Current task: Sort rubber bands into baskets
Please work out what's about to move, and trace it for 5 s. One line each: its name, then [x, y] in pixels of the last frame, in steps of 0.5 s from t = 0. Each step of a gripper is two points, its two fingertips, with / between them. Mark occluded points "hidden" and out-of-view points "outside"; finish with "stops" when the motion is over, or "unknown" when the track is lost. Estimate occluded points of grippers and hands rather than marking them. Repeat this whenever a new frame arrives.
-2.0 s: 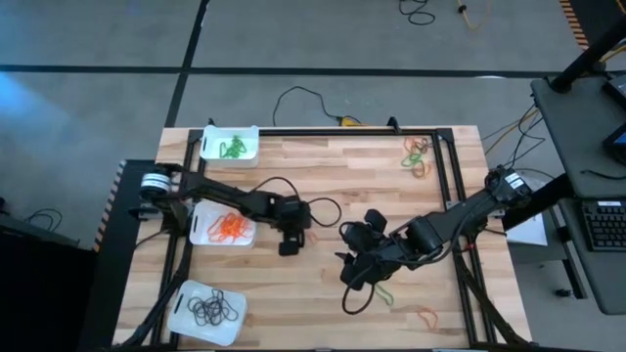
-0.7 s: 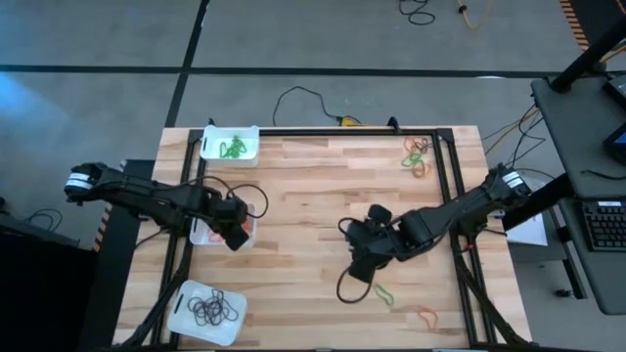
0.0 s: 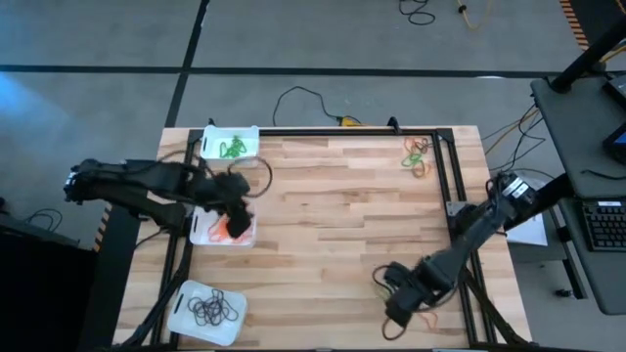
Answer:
orange rubber band: [427, 318] [427, 318] hidden hidden hidden hidden hidden [314, 248] stops
robot's left gripper: [247, 208]/[252, 217] [283, 190]/[286, 206] [290, 198]/[294, 214] [268, 201]/[271, 216] [247, 217]/[251, 232] [245, 224]/[250, 240] [262, 237]/[263, 252] [299, 227]/[299, 242] [313, 232]/[314, 242] [312, 239]/[313, 239] [313, 236]/[313, 236]
robot's right gripper: [401, 306]/[408, 295] [419, 326]/[429, 319] [426, 333]/[431, 329] [408, 324]/[408, 324] [340, 256]/[340, 255] [322, 237]/[322, 237] [318, 243]/[319, 237] [342, 244]/[349, 232] [349, 256]/[357, 244] [352, 265]/[360, 252] [352, 264]/[359, 251]

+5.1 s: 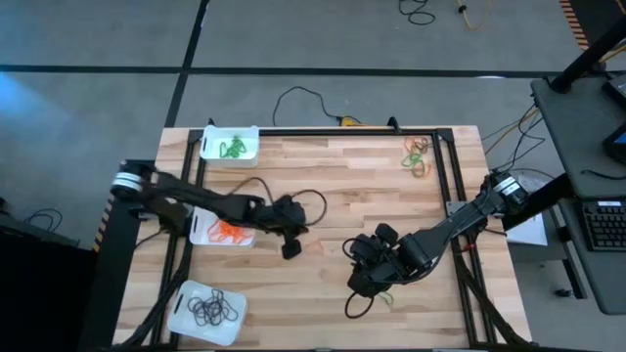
orange rubber band: [314, 248] [314, 248] [314, 248] hidden [238, 223] hidden hidden [233, 226] stops
robot's left gripper: [309, 232]/[309, 232] [308, 229]/[309, 233] [319, 237]/[319, 244] [314, 247]/[314, 247] [267, 208]/[267, 208] [237, 213]/[237, 213] [237, 224]/[241, 226] [230, 213]/[242, 223] [237, 200]/[248, 215] [229, 194]/[241, 208] [237, 187]/[249, 202]
robot's right gripper: [352, 264]/[359, 251] [353, 265]/[359, 252] [359, 273]/[365, 259] [362, 272]/[368, 258] [361, 269]/[366, 255] [350, 254]/[356, 239] [346, 210]/[355, 200] [380, 164]/[392, 160] [401, 174]/[412, 170] [412, 173]/[414, 172] [413, 168]/[413, 168]

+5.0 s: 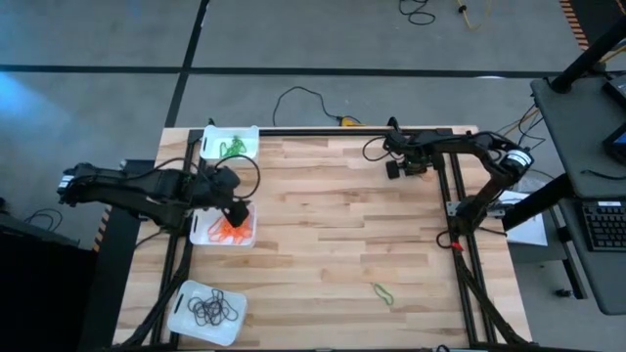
orange rubber band: [422, 171] [423, 172] hidden hidden hidden hidden hidden [313, 220] [313, 220] [313, 220] hidden
robot's left gripper: [237, 187]/[249, 202] [256, 191]/[266, 206] [252, 189]/[265, 204] [257, 201]/[272, 215] [256, 192]/[271, 209] [236, 187]/[249, 202] [255, 204]/[260, 223] [271, 202]/[280, 216] [303, 218]/[307, 233] [317, 210]/[324, 222] [315, 217]/[318, 221]
robot's right gripper: [413, 168]/[413, 168] [408, 160]/[408, 160] [399, 158]/[404, 158] [411, 172]/[419, 172] [409, 174]/[409, 174] [345, 184]/[345, 184] [311, 229]/[311, 229] [318, 238]/[322, 228] [347, 232]/[353, 218] [368, 246]/[375, 233] [374, 253]/[379, 239]

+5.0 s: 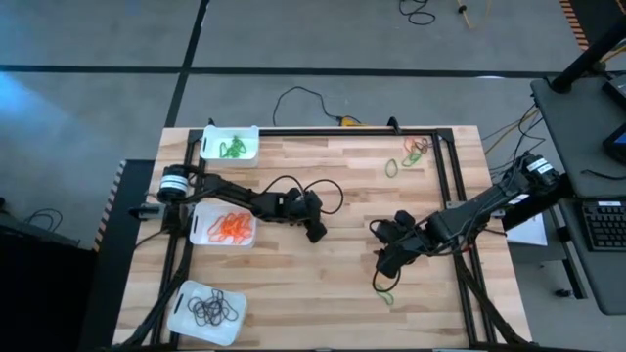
green rubber band: [383, 294] [383, 294] [383, 294] [383, 294] [383, 294] [383, 294] [376, 285] hidden hidden [321, 192] hidden
robot's left gripper: [315, 217]/[318, 221] [311, 219]/[311, 219] [257, 210]/[257, 210] [225, 217]/[225, 217] [222, 224]/[223, 225] [223, 217]/[231, 228] [233, 213]/[239, 227] [247, 226]/[251, 241] [250, 233]/[256, 246] [280, 206]/[291, 216] [308, 199]/[319, 207]
robot's right gripper: [374, 253]/[379, 239] [373, 249]/[379, 236] [356, 235]/[363, 224] [343, 224]/[350, 214] [348, 277]/[355, 265] [373, 299]/[383, 290] [379, 291]/[380, 290] [334, 223]/[335, 223] [316, 191]/[318, 190] [330, 180]/[342, 171] [350, 183]/[362, 170]

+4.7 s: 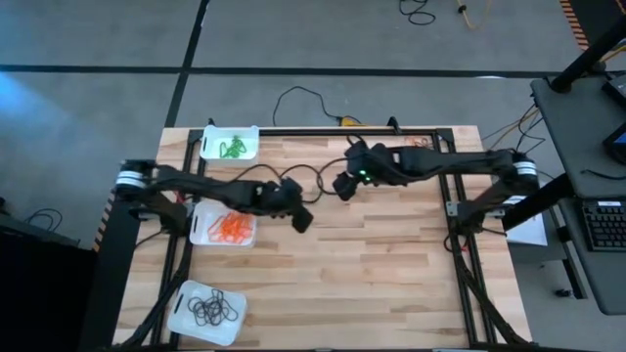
green rubber band: [321, 192] hidden hidden hidden [235, 151] [234, 150] [232, 150] [231, 150] [231, 150] hidden hidden
robot's left gripper: [296, 202]/[306, 211] [306, 200]/[318, 208] [309, 199]/[314, 203] [304, 186]/[304, 186] [251, 140]/[251, 140] [234, 144]/[234, 144] [232, 139]/[237, 142] [229, 133]/[240, 138] [249, 139]/[259, 146] [271, 145]/[278, 154] [283, 173]/[289, 183]
robot's right gripper: [338, 174]/[351, 163] [356, 184]/[368, 171] [354, 172]/[366, 160] [353, 170]/[367, 160] [346, 166]/[360, 158] [363, 184]/[378, 178] [384, 174]/[396, 172] [389, 168]/[400, 168] [399, 176]/[400, 176] [357, 180]/[357, 180] [332, 199]/[334, 196]

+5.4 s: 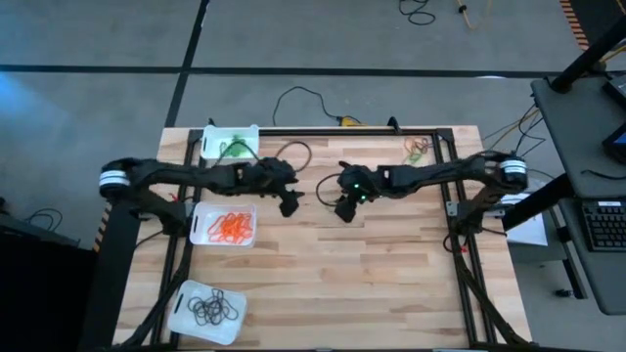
green rubber band: [334, 207] [334, 207] [334, 207] [334, 207] hidden hidden [231, 150] stops
robot's left gripper: [298, 182]/[304, 193] [320, 193]/[321, 206] [327, 198]/[326, 210] [327, 202]/[326, 208] [317, 199]/[317, 199] [278, 154]/[278, 154] [226, 139]/[226, 139] [228, 145]/[229, 145] [218, 140]/[228, 144] [241, 124]/[255, 131] [249, 118]/[261, 126]
robot's right gripper: [335, 199]/[340, 190] [359, 178]/[367, 168] [379, 176]/[385, 165] [389, 176]/[396, 165] [388, 180]/[395, 170] [385, 181]/[392, 173] [369, 171]/[378, 163] [356, 179]/[365, 173] [383, 150]/[394, 148] [398, 160]/[408, 159] [401, 163]/[405, 162]

